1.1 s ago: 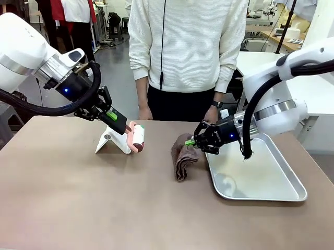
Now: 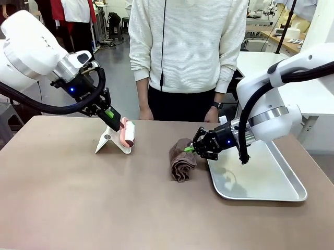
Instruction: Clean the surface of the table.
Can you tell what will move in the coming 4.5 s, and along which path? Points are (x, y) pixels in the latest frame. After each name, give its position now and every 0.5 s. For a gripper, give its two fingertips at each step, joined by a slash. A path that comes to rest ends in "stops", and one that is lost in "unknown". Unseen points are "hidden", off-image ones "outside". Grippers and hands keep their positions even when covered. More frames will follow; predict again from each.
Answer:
robot's left gripper: (112, 117)/(108, 119) (114, 120)/(109, 123) (119, 118)/(104, 125) (114, 117)/(100, 124) (106, 102)/(85, 113) (92, 85)/(73, 99) (55, 74)/(50, 99) (60, 105)/(59, 126) (65, 98)/(64, 120) (66, 101)/(65, 122)
robot's right gripper: (186, 153)/(185, 151) (185, 155)/(184, 153) (187, 161)/(181, 149) (190, 163)/(180, 145) (188, 162)/(178, 142) (197, 159)/(185, 140) (225, 156)/(211, 136) (265, 153)/(264, 125) (277, 149)/(284, 119) (277, 149)/(283, 119)

